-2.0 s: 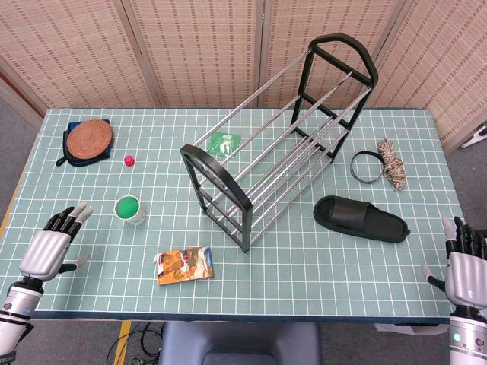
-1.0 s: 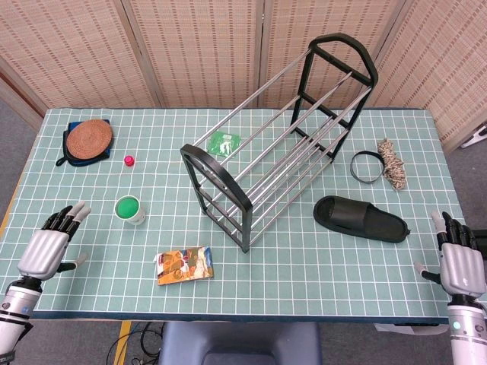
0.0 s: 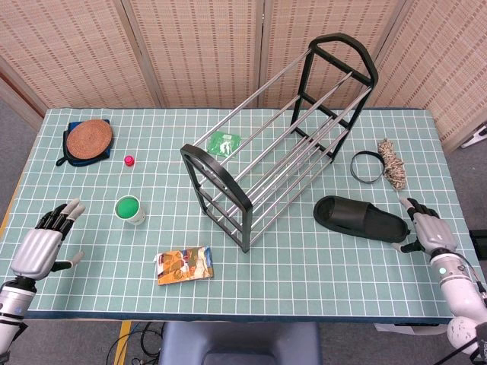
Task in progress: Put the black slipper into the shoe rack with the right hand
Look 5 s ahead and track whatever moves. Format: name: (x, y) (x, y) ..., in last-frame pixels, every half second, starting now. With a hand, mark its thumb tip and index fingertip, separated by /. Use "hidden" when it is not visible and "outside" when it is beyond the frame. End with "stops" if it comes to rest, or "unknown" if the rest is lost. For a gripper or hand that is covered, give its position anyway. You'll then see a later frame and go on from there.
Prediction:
black slipper: (361, 219) (361, 219) (361, 219) (361, 219) (360, 220) (358, 223) (363, 216) (362, 205) (351, 191) (338, 179) (325, 169)
left robot hand: (83, 252)/(84, 205) (82, 252)/(84, 205) (82, 252)/(83, 205) (81, 252)/(82, 205) (81, 252)/(82, 205) (82, 251)/(83, 205) (84, 252)/(85, 205) (79, 252)/(80, 205) (77, 254)/(77, 207) (72, 255)/(71, 207) (67, 257)/(63, 207)
right robot hand: (393, 244)/(400, 198) (387, 243)/(392, 199) (383, 243)/(386, 201) (378, 242)/(380, 201) (374, 241)/(375, 207) (374, 243)/(376, 211) (380, 240)/(384, 206) (376, 230)/(385, 198) (363, 216)/(375, 189) (348, 203)/(361, 176) (336, 193)/(346, 165)

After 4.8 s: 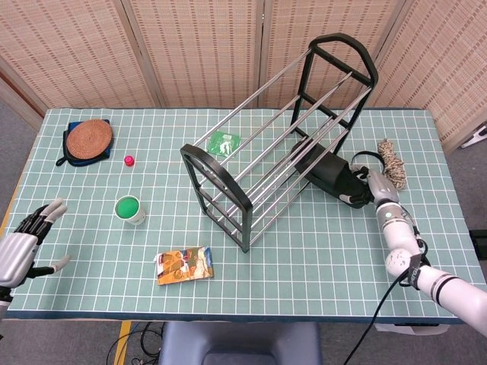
black slipper: (330, 173) (318, 163) (309, 161) (304, 160) (300, 160) (295, 168) (294, 170) stops
left robot hand: (69, 256)/(66, 207) (63, 257)/(59, 207) (58, 256)/(51, 206) (54, 256)/(45, 205) (52, 256)/(42, 205) (53, 256)/(44, 205) (52, 255)/(42, 205) (57, 255)/(47, 205) (57, 254)/(48, 205) stops
right robot hand: (340, 196)/(352, 168) (329, 188)/(339, 160) (320, 184)/(330, 155) (316, 183)/(325, 154) (312, 181)/(320, 152) (312, 183)/(320, 150) (312, 186)/(320, 149) (323, 194)/(332, 152) (328, 195)/(339, 154) (320, 202)/(325, 159) (314, 207)/(318, 165)

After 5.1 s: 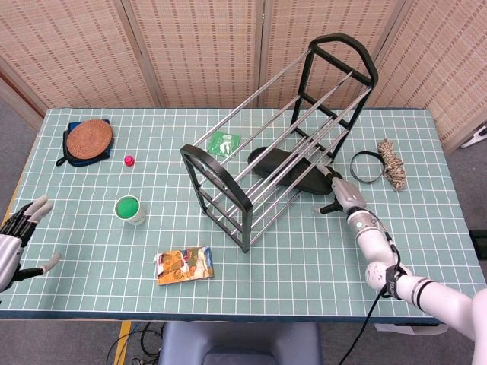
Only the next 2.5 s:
left robot hand: (60, 254)/(52, 205) (58, 255)/(48, 205) (56, 256)/(46, 207) (61, 255)/(53, 206) (75, 254)/(75, 207) (88, 256)/(94, 210)
right robot hand: (313, 208)/(317, 166) (307, 213)/(310, 171) (305, 215)/(308, 172) (353, 220)/(363, 172) (428, 243)/(457, 196) (444, 255)/(475, 211)

